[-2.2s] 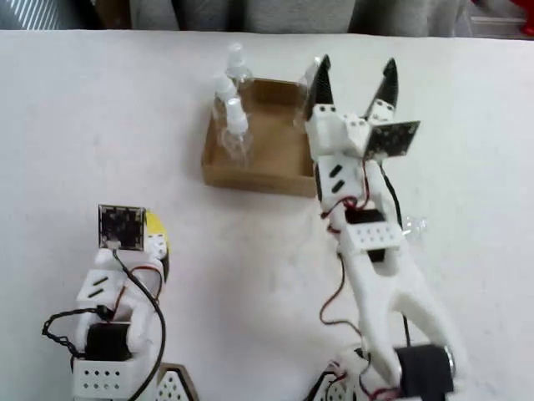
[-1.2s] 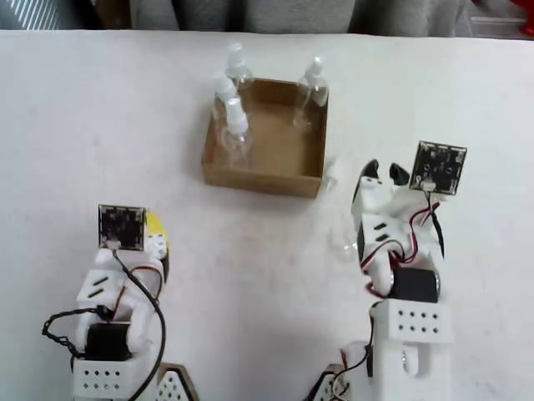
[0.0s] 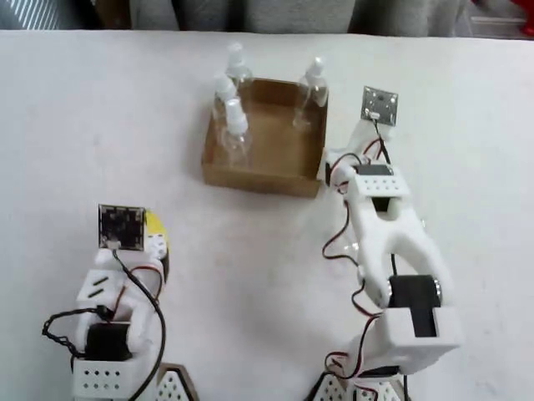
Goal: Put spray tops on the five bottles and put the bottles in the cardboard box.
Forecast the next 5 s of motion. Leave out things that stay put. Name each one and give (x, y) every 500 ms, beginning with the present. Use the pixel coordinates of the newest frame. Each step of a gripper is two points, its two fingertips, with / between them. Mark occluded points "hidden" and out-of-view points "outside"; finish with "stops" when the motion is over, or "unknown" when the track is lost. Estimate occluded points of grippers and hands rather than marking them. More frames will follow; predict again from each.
white spray top with tube: (329, 181) (329, 182) (329, 184) hidden hidden hidden hidden hidden hidden (254, 258) (254, 258)
left gripper: (140, 211)/(148, 210) (140, 211)/(148, 210) (140, 211)/(148, 210) (140, 211)/(148, 210) (140, 211)/(148, 210) (140, 211)/(148, 210) (140, 211)/(148, 210) (152, 211)/(159, 211) (168, 213)/(174, 213) (183, 214)/(188, 214) (209, 215)/(216, 217)
right gripper: (335, 184)/(360, 185) (334, 185)/(355, 186) (332, 185)/(349, 187) (324, 192)/(341, 193) (316, 200)/(332, 201) (307, 209)/(323, 208) (251, 224)/(269, 219) (258, 226)/(276, 222) (281, 224)/(299, 222) (303, 223)/(321, 222) (334, 220)/(349, 223)

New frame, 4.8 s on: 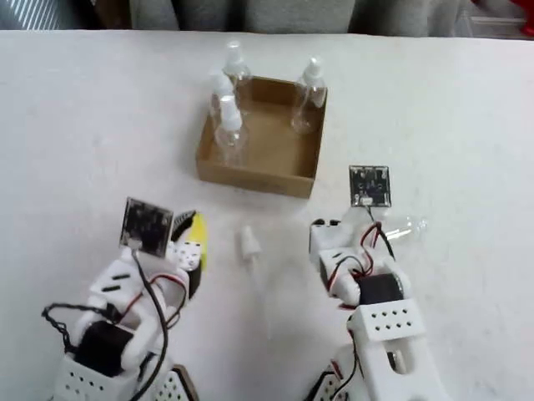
white spray top with tube: (254, 258) (254, 258) (254, 258) (252, 258) (249, 258) (249, 258) (249, 258) (247, 256) (242, 254) (239, 259) (239, 259)
clear plastic bottle: (385, 237) (390, 237) (403, 237) stops
left gripper: (194, 211)/(200, 212) (231, 221)/(239, 223) (238, 236)/(257, 240) (237, 239)/(264, 242) (238, 241)/(270, 242) (238, 241)/(271, 243) (241, 243)/(272, 245) (242, 242)/(268, 244) (241, 240)/(259, 243) (240, 243)/(256, 247) (240, 243)/(256, 247)
right gripper: (319, 220)/(335, 221) (356, 221)/(370, 226) (375, 222)/(388, 226) (374, 223)/(387, 226) (373, 223)/(386, 226) (373, 223)/(386, 226) (373, 223)/(386, 226) (373, 223)/(387, 227) (379, 220)/(392, 224) (397, 212)/(411, 217) (412, 234)/(424, 240)

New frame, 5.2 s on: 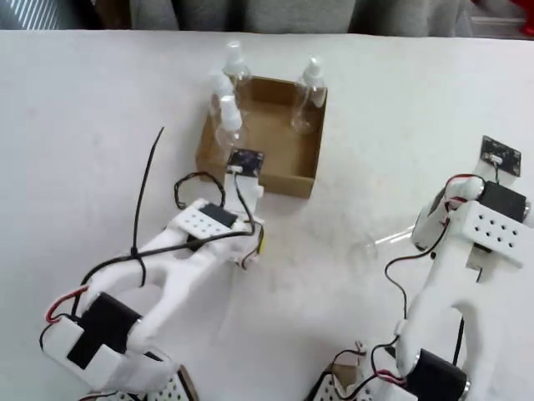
right gripper: (417, 243)/(429, 250) (440, 268)/(452, 276) (439, 281)/(457, 292) (440, 275)/(464, 293) (436, 245)/(464, 274) (427, 224)/(456, 259) (421, 216)/(450, 253) (419, 208)/(448, 249) (418, 206)/(446, 248) (406, 207)/(439, 247) (407, 211)/(441, 246)

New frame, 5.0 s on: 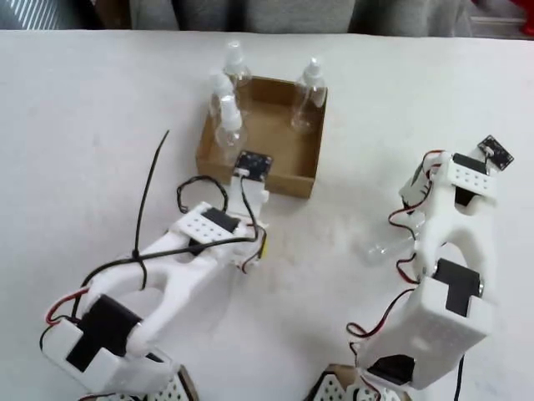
white spray top with tube: (239, 259) (239, 259) (239, 259) (239, 259) (239, 259) (239, 259) (238, 260) hidden (243, 99) (264, 80) (291, 71)
clear plastic bottle: (400, 238) (399, 244) (410, 227) (398, 210) (381, 194) (364, 179) (352, 174) (343, 179) (324, 196) (303, 212) (296, 219)
left gripper: (241, 245)/(257, 250) (241, 245)/(257, 250) (241, 245)/(257, 250) (241, 245)/(257, 250) (241, 245)/(257, 250) (241, 245)/(257, 250) (241, 245)/(256, 250) (240, 214)/(257, 216) (235, 125)/(260, 126) (250, 59)/(287, 61) (274, 49)/(316, 53)
right gripper: (407, 211)/(441, 246) (404, 218)/(441, 246) (397, 215)/(431, 236) (381, 198)/(416, 211) (362, 178)/(400, 182) (344, 157)/(384, 153) (338, 150)/(379, 148) (333, 154)/(371, 152) (306, 175)/(343, 168) (278, 197)/(315, 186) (269, 204)/(307, 193)

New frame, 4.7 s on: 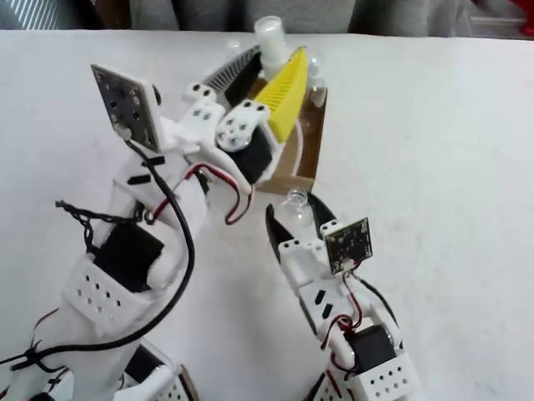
white spray top with tube: (278, 67) (300, 74) (300, 96) (289, 102) (284, 114) (286, 137) (289, 160) (289, 172) (293, 178) (296, 188) (296, 188)
left gripper: (261, 45)/(303, 47) (283, 52)/(325, 57) (284, 74)/(323, 79) (273, 81)/(310, 85) (269, 95)/(304, 100) (275, 122)/(306, 128) (280, 149)/(309, 157) (281, 162)/(309, 170) (284, 169)/(312, 179) (287, 179)/(314, 191) (286, 177)/(315, 188)

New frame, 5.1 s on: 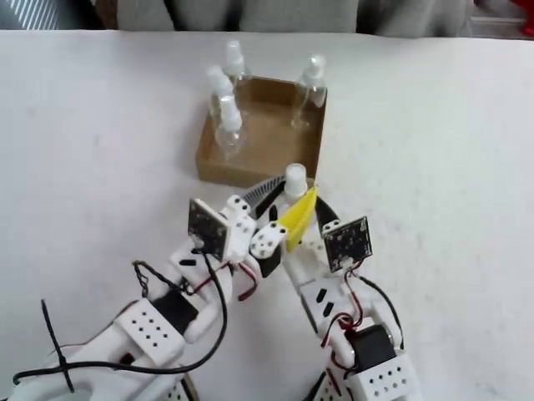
white spray top with tube: (295, 187) (298, 187) (298, 190) (303, 190) (305, 192) (305, 195) (307, 193) (311, 190) (315, 188) (321, 176) (330, 150)
clear plastic bottle: (298, 221) (299, 221) (298, 222) (300, 220) (302, 221) (304, 224) (305, 222) (310, 219) (314, 216) (315, 201) (312, 168)
left gripper: (285, 175)/(315, 186) (289, 177)/(317, 188) (289, 179)/(317, 190) (293, 178)/(320, 192) (294, 176)/(329, 200) (290, 173)/(338, 210) (269, 169)/(313, 202) (231, 161)/(261, 181) (192, 153)/(210, 161) (167, 163)/(175, 164) (160, 201)/(168, 201)
right gripper: (273, 206)/(315, 195) (273, 206)/(315, 195) (273, 208)/(315, 198) (275, 207)/(317, 197) (277, 205)/(318, 196) (281, 202)/(318, 192) (283, 200)/(320, 190) (286, 196)/(324, 187) (289, 193)/(328, 184) (293, 177)/(332, 167) (296, 142)/(335, 131)

